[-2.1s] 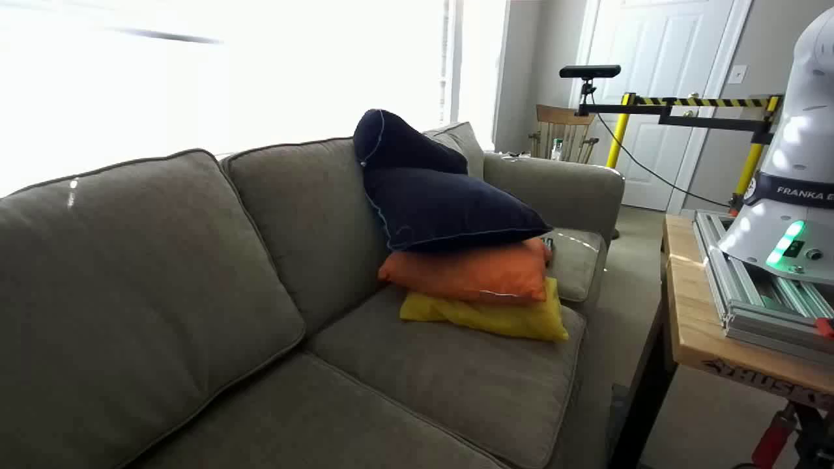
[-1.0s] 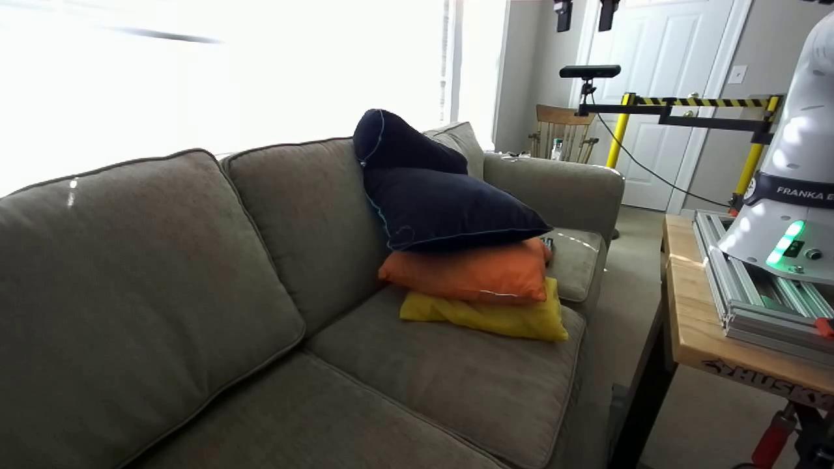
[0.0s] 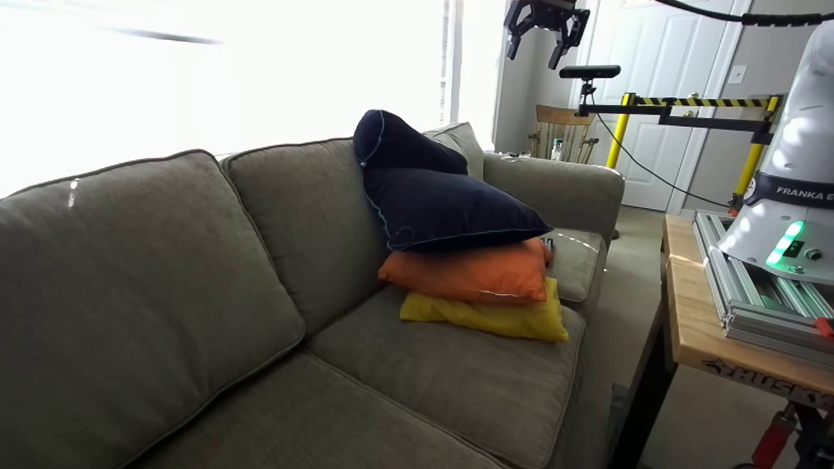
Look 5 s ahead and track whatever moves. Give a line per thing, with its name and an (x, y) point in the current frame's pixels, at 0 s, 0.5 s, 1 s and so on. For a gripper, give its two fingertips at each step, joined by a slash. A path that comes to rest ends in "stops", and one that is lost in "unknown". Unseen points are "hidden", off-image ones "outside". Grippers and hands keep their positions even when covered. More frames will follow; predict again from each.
gripper: (549, 67)/(511, 59) (546, 65)/(509, 55) (530, 56)/(506, 37) (544, 82)/(520, 66) (550, 107)/(525, 97) (568, 128)/(541, 122) (569, 131)/(541, 127) (567, 138)/(540, 135) (561, 157)/(537, 154) (553, 166)/(529, 162) (555, 183)/(531, 179)

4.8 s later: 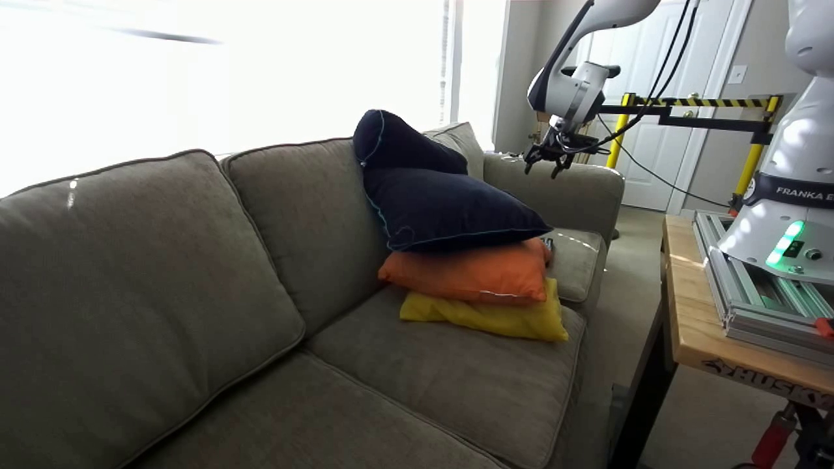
gripper: (552, 177)/(528, 173) (556, 190)/(532, 186) (554, 193)/(532, 189) (553, 194)/(530, 190) (544, 201)/(524, 198) (549, 215)/(529, 215) (553, 225)/(532, 225) (558, 230)/(538, 231) (560, 232)/(539, 232) (567, 234)/(543, 235) (565, 242)/(541, 242)

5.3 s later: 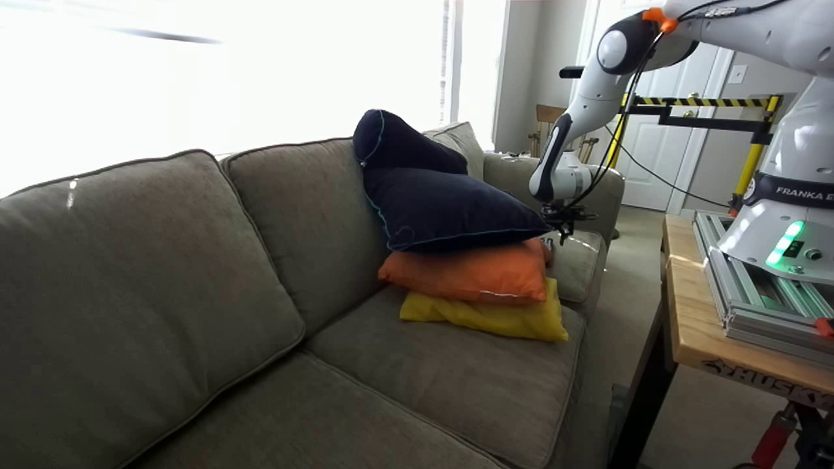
black remote control: (543, 248) (543, 248) (543, 248) (542, 248) hidden hidden (517, 203) (516, 181) (514, 155) (491, 147) (460, 145)
gripper: (561, 243)/(537, 243) (559, 249)/(535, 248) (554, 253)/(534, 253) (548, 254)/(535, 254) (536, 244)/(524, 243) (527, 227)/(515, 227) (523, 212)/(511, 211) (526, 190)/(514, 190) (522, 163)/(511, 162) (496, 151)/(487, 148) (463, 154)/(453, 151)

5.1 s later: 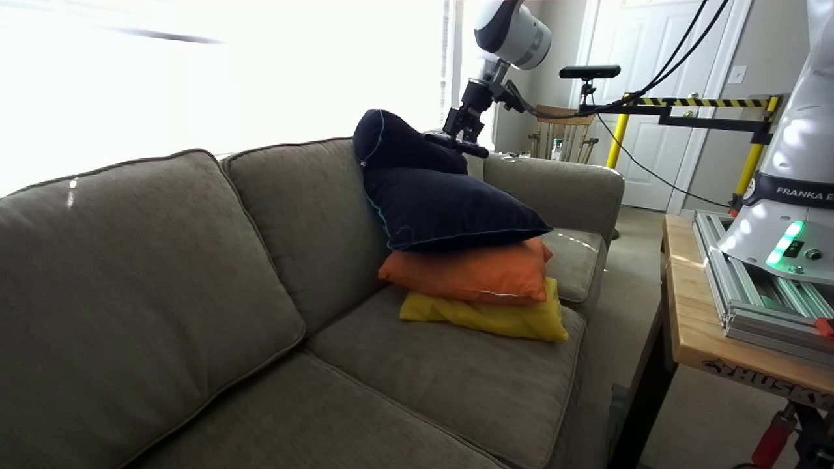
black remote control: (456, 145) (440, 156) (439, 164) (441, 167) stops
gripper: (459, 155)/(450, 152) (442, 164)/(432, 162) (438, 168)/(425, 166) (441, 160)/(420, 157) (470, 144)/(449, 142) (529, 145)/(507, 145) (557, 169)/(532, 169) (550, 190)/(525, 190) (539, 205)/(517, 204) (539, 217)/(516, 218) (537, 217)/(515, 218)

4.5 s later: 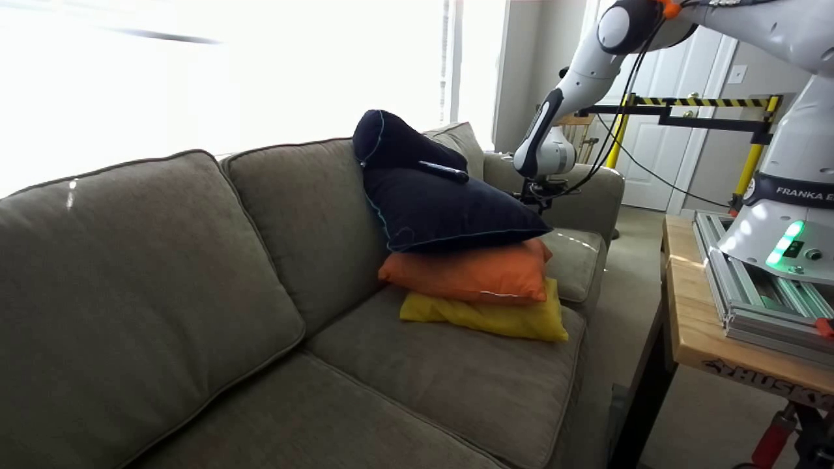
gripper: (539, 217)/(516, 217) (537, 217)/(515, 218) (532, 225)/(512, 228) (531, 241)/(509, 242) (522, 247)/(500, 246) (522, 247)/(499, 247) (526, 245)/(504, 247) (528, 248)/(506, 250) (527, 249)/(505, 251) stops

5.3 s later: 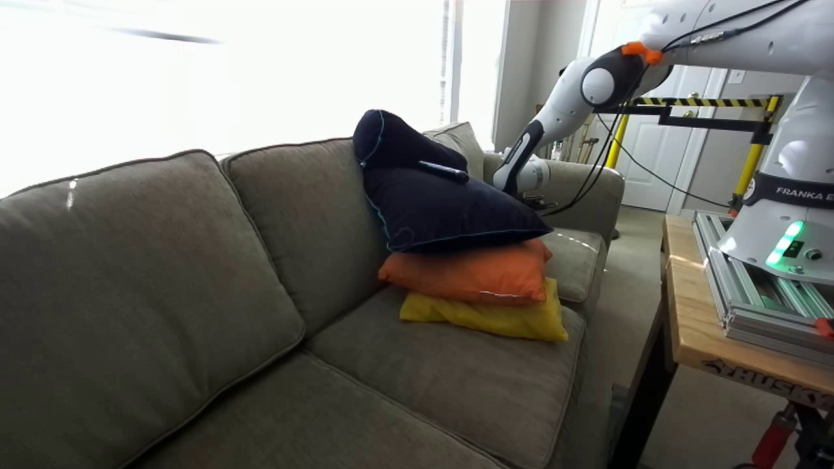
gripper: (519, 237)/(506, 239) (522, 220)/(509, 223) (525, 205)/(513, 208) (531, 212)/(512, 216) (522, 225)/(504, 230) (519, 242)/(502, 249) (522, 236)/(505, 244) (526, 239)/(508, 247) (530, 249)/(512, 255) stops

